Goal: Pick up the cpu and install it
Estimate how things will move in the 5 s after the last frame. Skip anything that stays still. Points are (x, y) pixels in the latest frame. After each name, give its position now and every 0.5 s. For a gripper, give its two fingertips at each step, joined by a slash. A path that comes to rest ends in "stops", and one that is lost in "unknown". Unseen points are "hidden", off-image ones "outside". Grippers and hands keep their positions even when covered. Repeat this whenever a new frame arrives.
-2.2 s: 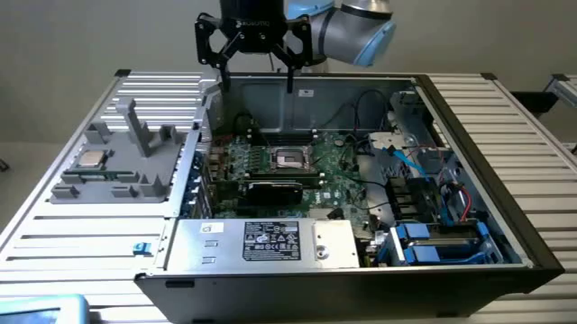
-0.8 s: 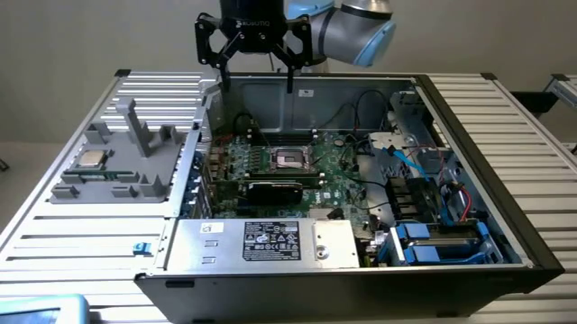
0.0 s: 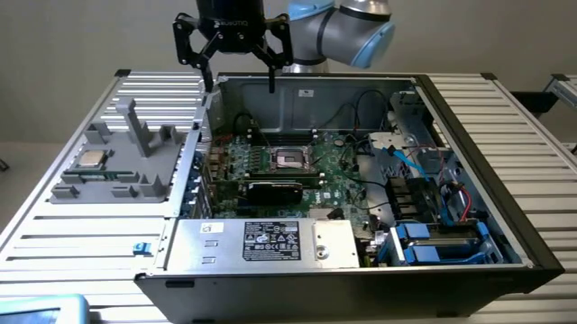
gripper: (272, 91)/(215, 90) (257, 91)/(201, 90) (242, 91)/(185, 90) (227, 91)/(170, 90) (212, 91)/(156, 90) (208, 91)/(152, 90) (199, 93)/(151, 93) (180, 96)/(144, 95) (158, 97)/(136, 97) (137, 98)/(128, 98) (117, 97)/(116, 97)

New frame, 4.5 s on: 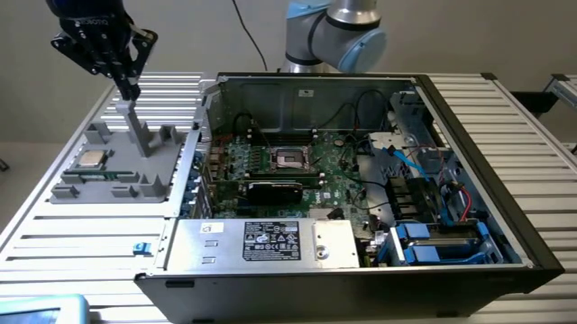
gripper: (137, 98)/(128, 98) (117, 97)/(116, 97) (103, 97)/(102, 97) (89, 95)/(88, 95) (77, 92)/(76, 92) (67, 88)/(66, 88) (57, 85)/(56, 85) (52, 84)/(51, 84) stops

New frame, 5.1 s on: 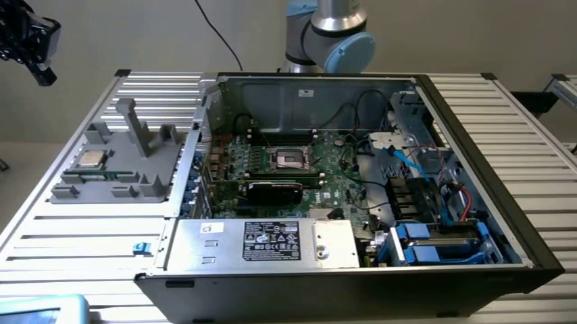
gripper: (51, 84)/(50, 84) (51, 83)/(50, 83) (51, 83)/(50, 83) (51, 83)/(50, 83) (51, 83)/(50, 83) (51, 82)/(50, 82) (46, 80)/(45, 80) (40, 78)/(39, 78) stops

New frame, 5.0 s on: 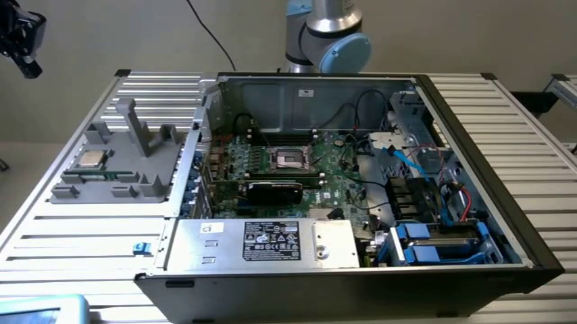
gripper: (37, 76)/(36, 76) (37, 76)/(36, 76) (42, 76)/(32, 76) (47, 75)/(25, 75) (53, 74)/(17, 73) (55, 73)/(13, 73) (57, 77)/(16, 77) (58, 81)/(17, 81) (60, 85)/(19, 84) stops

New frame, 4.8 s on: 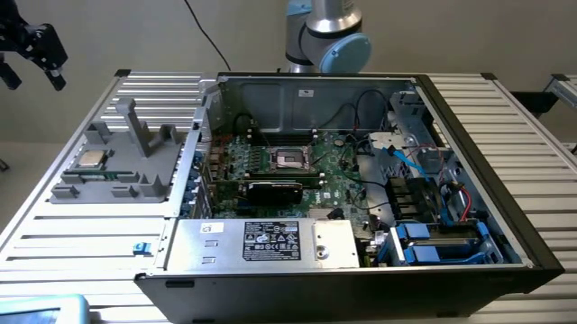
gripper: (61, 88)/(20, 87) (61, 88)/(20, 87) (61, 89)/(21, 88) (62, 91)/(22, 90) (64, 95)/(25, 94) (65, 98)/(26, 97) (66, 102)/(26, 101) (68, 105)/(29, 105) (72, 109)/(33, 109) (75, 112)/(36, 112) (77, 114)/(39, 114)

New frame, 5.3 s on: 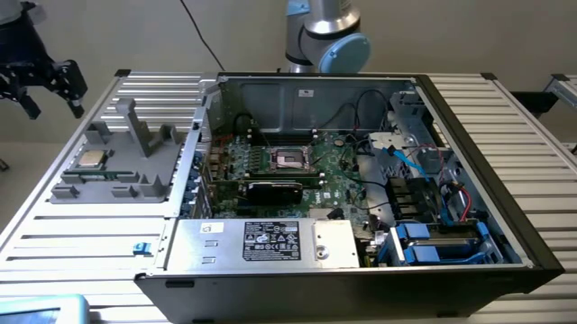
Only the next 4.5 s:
gripper: (78, 116)/(41, 116) (84, 118)/(40, 119) (86, 120)/(40, 120) (88, 124)/(42, 125) (89, 127)/(43, 128) (94, 131)/(49, 131) (96, 134)/(51, 135) (98, 137)/(54, 138) (99, 142)/(61, 143) (102, 146)/(66, 146)

